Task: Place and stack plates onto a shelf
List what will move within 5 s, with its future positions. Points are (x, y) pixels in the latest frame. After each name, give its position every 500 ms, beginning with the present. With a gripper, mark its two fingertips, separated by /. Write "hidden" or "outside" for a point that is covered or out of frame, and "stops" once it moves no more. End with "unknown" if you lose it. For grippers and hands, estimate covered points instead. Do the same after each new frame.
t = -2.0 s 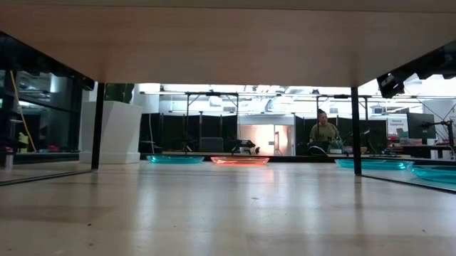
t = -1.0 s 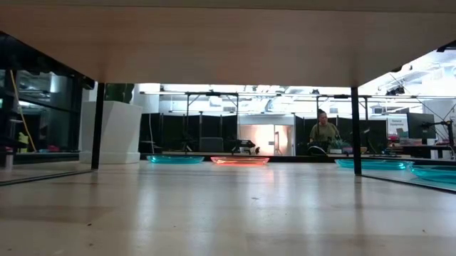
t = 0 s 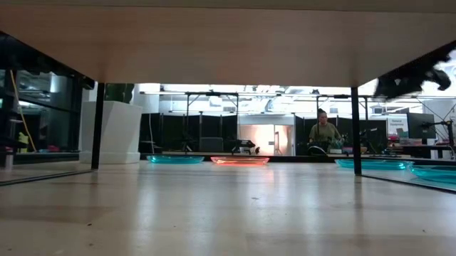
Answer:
translucent teal plate: (374, 164) (374, 164) (376, 164) (369, 164) (360, 162) (352, 154) (348, 141) (343, 128) hidden hidden hidden
right gripper: (374, 97)/(387, 100) (401, 148)/(421, 154) (401, 161)/(417, 165) (392, 161)/(409, 164) (389, 157)/(397, 159) (382, 145)/(385, 148) (378, 129)/(380, 131) (372, 115)/(375, 117) outside outside outside

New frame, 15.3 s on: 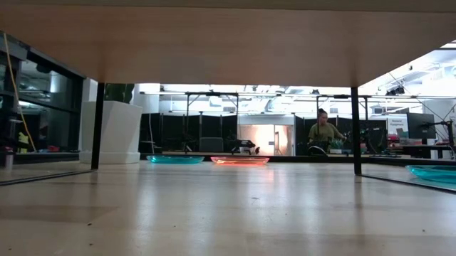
translucent orange plate: (240, 161) (240, 161) (240, 161) (240, 161) (240, 161) (240, 161) (241, 161) (243, 161) (243, 149) (243, 107) hidden
right gripper: outside outside (290, 95)/(302, 103) (282, 113)/(294, 120) (273, 134)/(285, 140) (264, 154)/(276, 160) (265, 157)/(274, 162) (268, 158)/(272, 161) (264, 136)/(267, 138) outside outside

